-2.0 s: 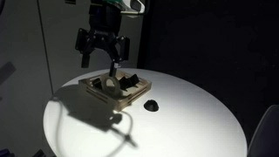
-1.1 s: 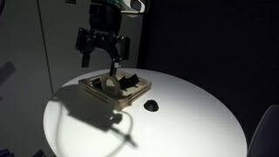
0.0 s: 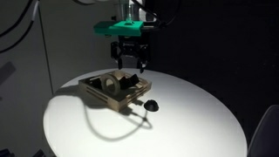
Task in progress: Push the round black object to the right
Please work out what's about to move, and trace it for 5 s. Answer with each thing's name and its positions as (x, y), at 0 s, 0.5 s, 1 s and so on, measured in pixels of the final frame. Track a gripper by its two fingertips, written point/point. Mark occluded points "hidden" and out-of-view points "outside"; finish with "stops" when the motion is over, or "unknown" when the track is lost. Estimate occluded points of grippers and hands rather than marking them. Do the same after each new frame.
gripper: (141, 73)/(122, 69) (150, 82)/(132, 78) (155, 93)/(136, 87) (158, 103)/(140, 96) (154, 106)/(146, 102) (148, 102)/(148, 102) (143, 98)/(143, 98) (142, 96)/(142, 96) (142, 98)/(142, 98) (144, 101)/(143, 101) (148, 102)/(148, 102)

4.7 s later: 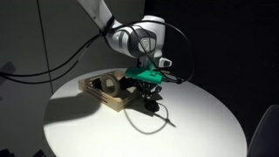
round black object: (152, 106) (155, 107) (159, 110) (163, 111) (168, 112) (172, 113) (174, 113) stops
gripper: (146, 101)/(146, 101) (149, 103)/(149, 103) (151, 106)/(151, 106) (155, 108)/(155, 108) (161, 110)/(161, 110) (168, 109)/(167, 109) (176, 110)/(176, 110) (179, 109)/(171, 106) (173, 96)/(154, 91) (158, 82)/(139, 79) (122, 66)/(105, 59)

